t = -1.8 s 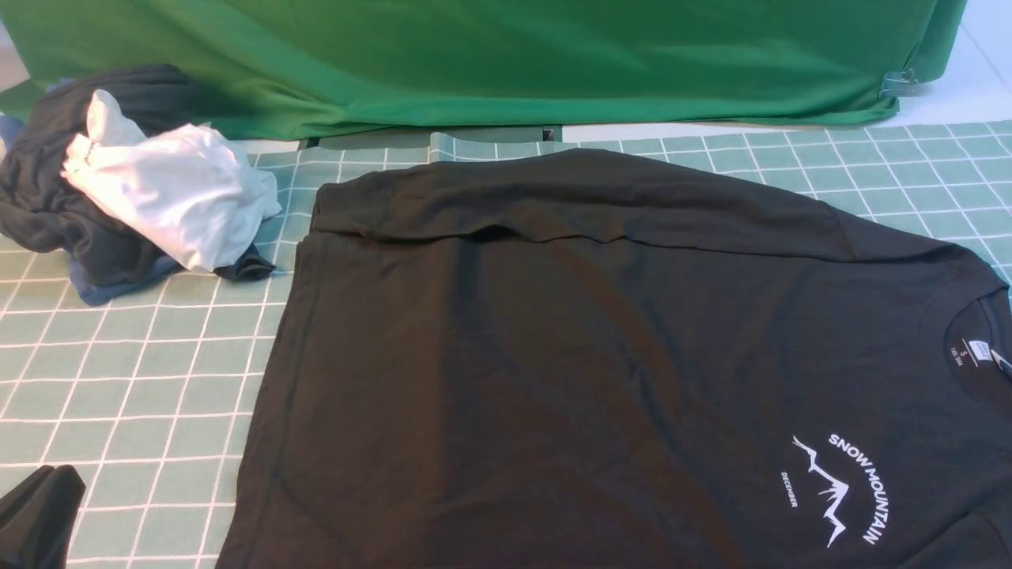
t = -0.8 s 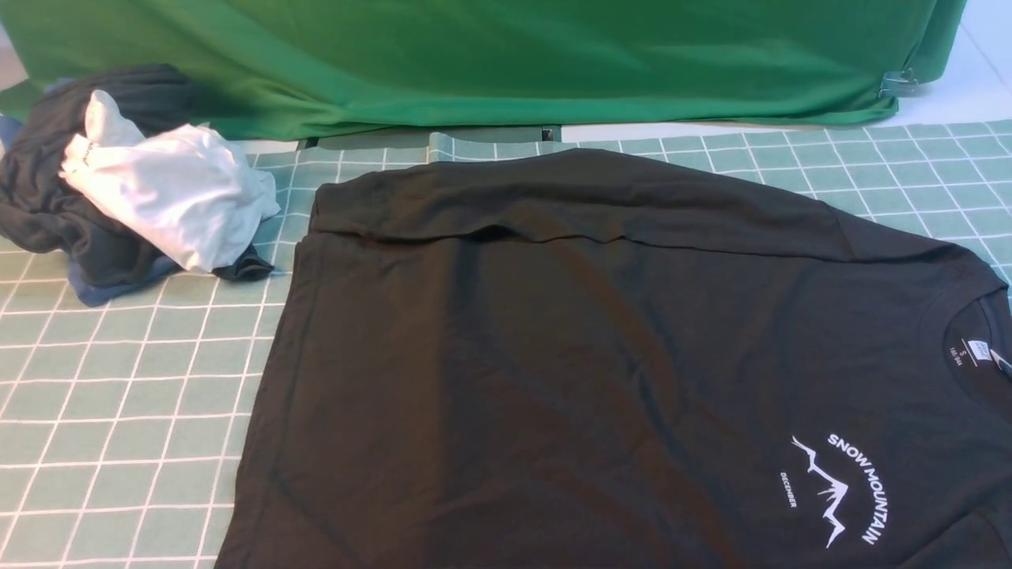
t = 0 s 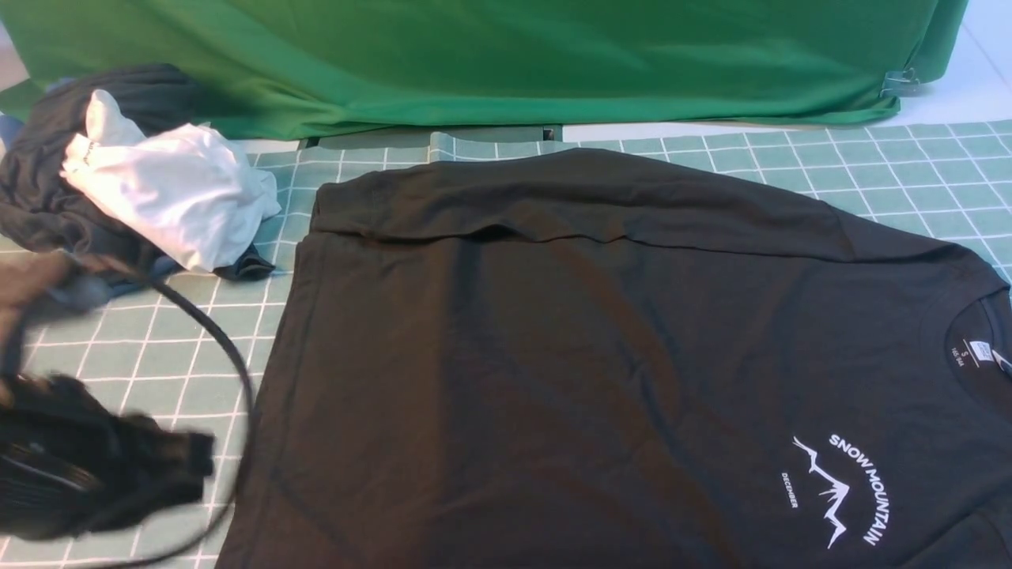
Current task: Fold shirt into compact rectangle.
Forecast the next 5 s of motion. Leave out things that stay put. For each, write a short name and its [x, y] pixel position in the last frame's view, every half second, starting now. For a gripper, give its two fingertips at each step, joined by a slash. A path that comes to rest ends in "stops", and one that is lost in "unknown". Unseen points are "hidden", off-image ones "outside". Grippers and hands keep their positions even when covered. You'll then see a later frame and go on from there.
robot's left gripper: [186, 477]/[187, 477] outside outside outside outside [301, 318]/[303, 319] [298, 328]/[300, 329] [241, 283]/[296, 303] [312, 202]/[363, 183] [348, 242]/[387, 219] [336, 220]/[347, 215]

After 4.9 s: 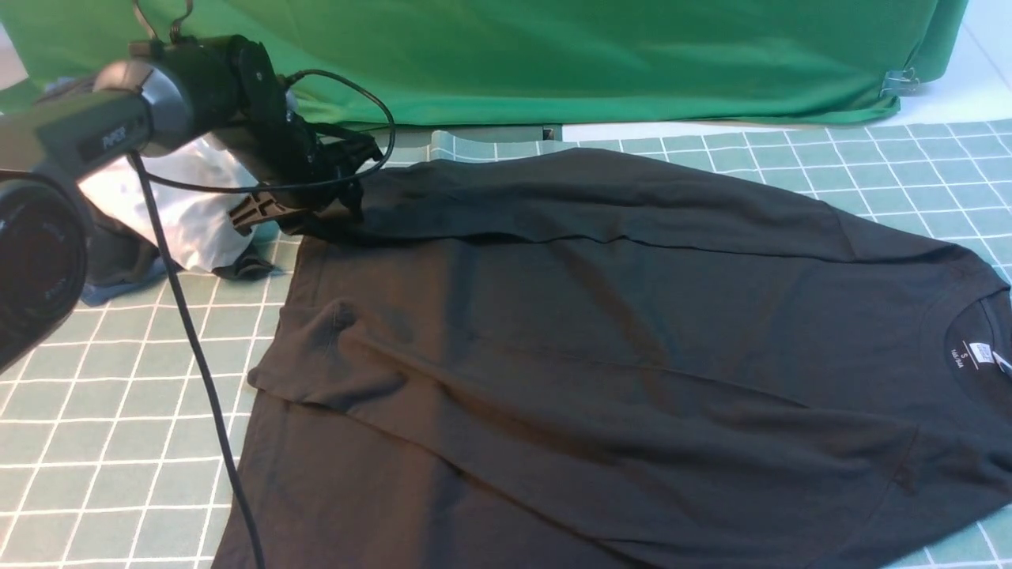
robot's left gripper: [330, 229]/[356, 215] [334, 194]/[336, 194] [317, 215]/[319, 214] [298, 385]/[301, 385] [242, 444]/[298, 439] outside outside outside outside outside outside
robot's right gripper: outside outside outside outside outside outside outside outside outside [839, 502]/[842, 494] [811, 482]/[815, 472]

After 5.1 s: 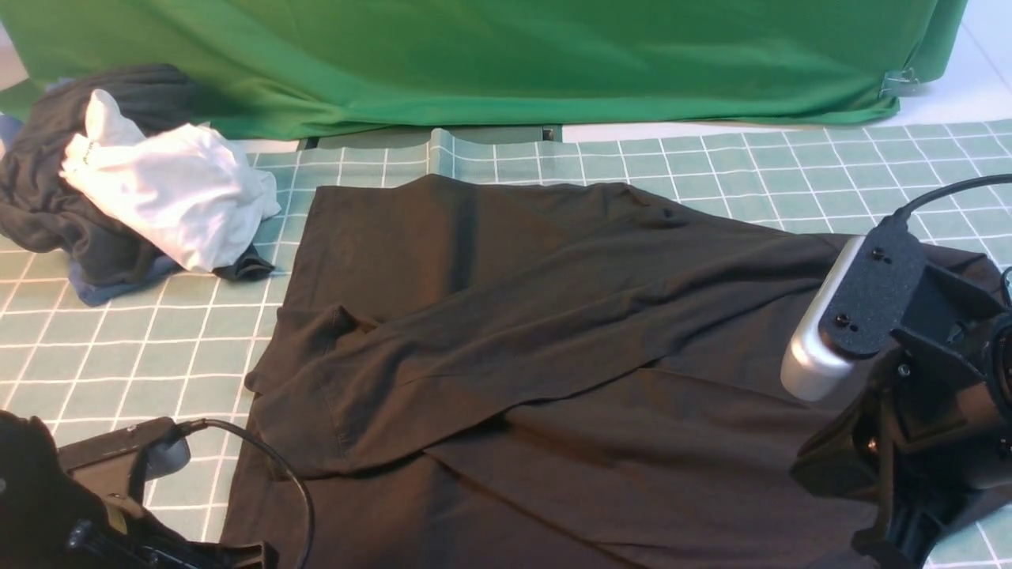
black long-sleeve shirt: [604, 392] [604, 392] [604, 392] [604, 392] [604, 392] [604, 392] [604, 392] [604, 392] [604, 378] [604, 343] [608, 322]
robot's left gripper: outside outside outside outside outside outside outside outside [214, 514]/[215, 514] [260, 296]/[261, 296] [257, 178]/[257, 178]
robot's right gripper: [809, 479]/[814, 469] [792, 447]/[798, 436] [785, 430]/[791, 418] [784, 431]/[791, 418] [802, 434]/[810, 419] [811, 550]/[816, 529] outside/[765, 564] outside [783, 507]/[785, 501] [787, 329]/[789, 325] [758, 257]/[760, 254]

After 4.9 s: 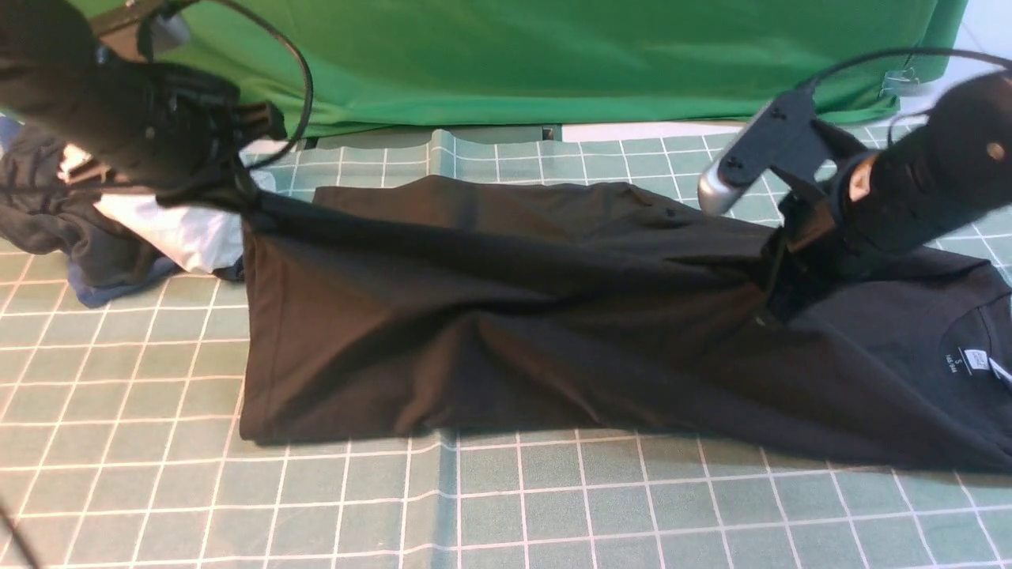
black long-sleeve shirt: [609, 324] [607, 318] [607, 318] [607, 318] [605, 314] [597, 284] [596, 270] [601, 276] stops
robot's left gripper: [248, 199]/[248, 199] [286, 188]/[286, 188] [307, 275]/[335, 280] [323, 298]/[371, 309] [339, 265]/[340, 266] [310, 163]/[311, 163] [303, 162]/[304, 162] [290, 175]/[320, 176] [300, 116]/[314, 116] [385, 308]/[385, 308] [357, 315]/[358, 315]
robot's right gripper: [766, 282]/[768, 279] [733, 235]/[735, 232] [731, 249]/[733, 247] [731, 252]/[733, 249] [729, 248]/[731, 245] [715, 195]/[717, 192] [695, 166]/[698, 163] [671, 178]/[702, 149] [815, 94]/[826, 87] [938, 234]/[975, 223] [874, 306]/[921, 292]

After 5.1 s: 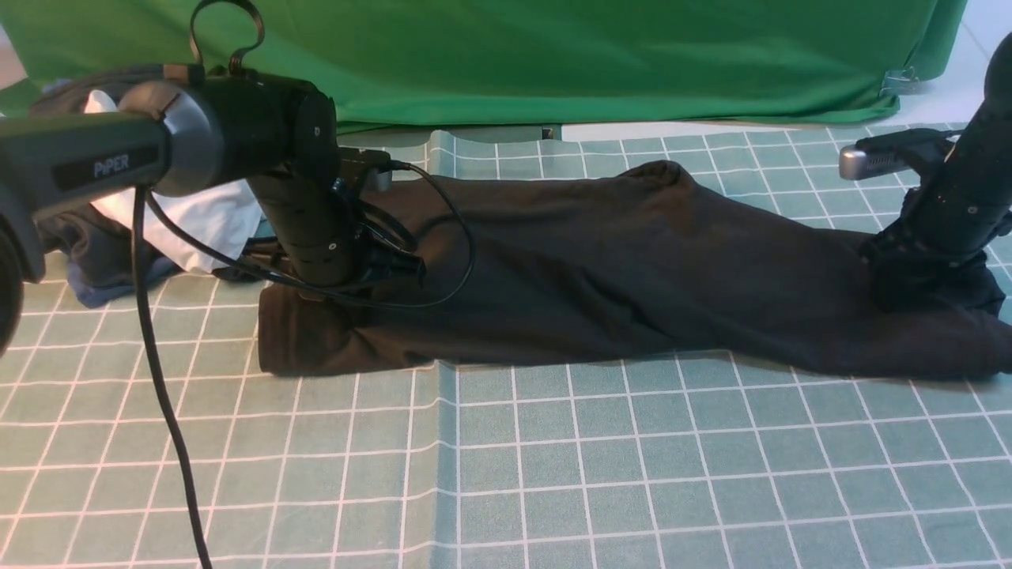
black long-sleeve shirt: [602, 278] [604, 277] [606, 275] [606, 275] [606, 275] [606, 275] [603, 283] [599, 295] [595, 308] [597, 321] [599, 333]
robot's left gripper: [358, 314]/[358, 314] [358, 313]/[358, 313] [357, 314]/[358, 314] [308, 278]/[309, 278] [269, 319]/[290, 317] [255, 356]/[322, 361] [279, 341]/[280, 341] [268, 330]/[270, 330] [239, 365]/[241, 365] [224, 412]/[237, 414] [180, 307]/[249, 313]
robot's right gripper: [881, 306]/[904, 299] [940, 230]/[942, 229] [945, 227]/[953, 225] outside outside outside [985, 312]/outside [965, 363]/[997, 363] outside outside [1007, 266]/outside

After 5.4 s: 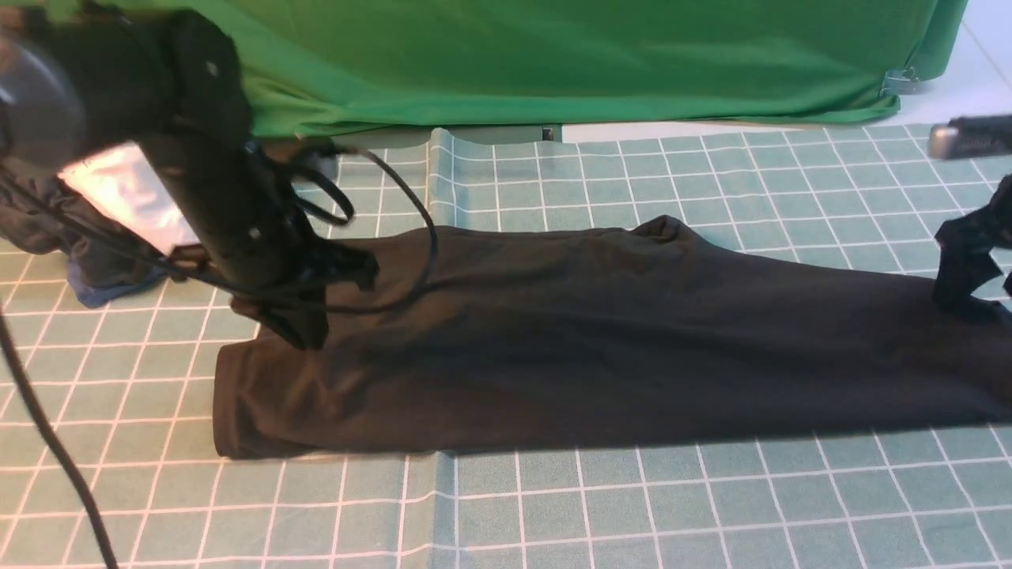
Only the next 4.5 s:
robot's left gripper: [311, 337]/[313, 337] [326, 367]/[327, 368] [315, 391]/[315, 391] [316, 388]/[317, 388] [322, 382]/[323, 382] [316, 394]/[317, 394] [331, 395]/[332, 395] [336, 382]/[337, 382] [265, 274]/[266, 274] [211, 401]/[212, 401]
robot's right gripper: [947, 307]/[1008, 299] [962, 303]/[965, 302] outside outside [721, 193]/[729, 191] [666, 243]/[688, 224] [678, 234]/[679, 232] [722, 203]/[725, 201] outside outside

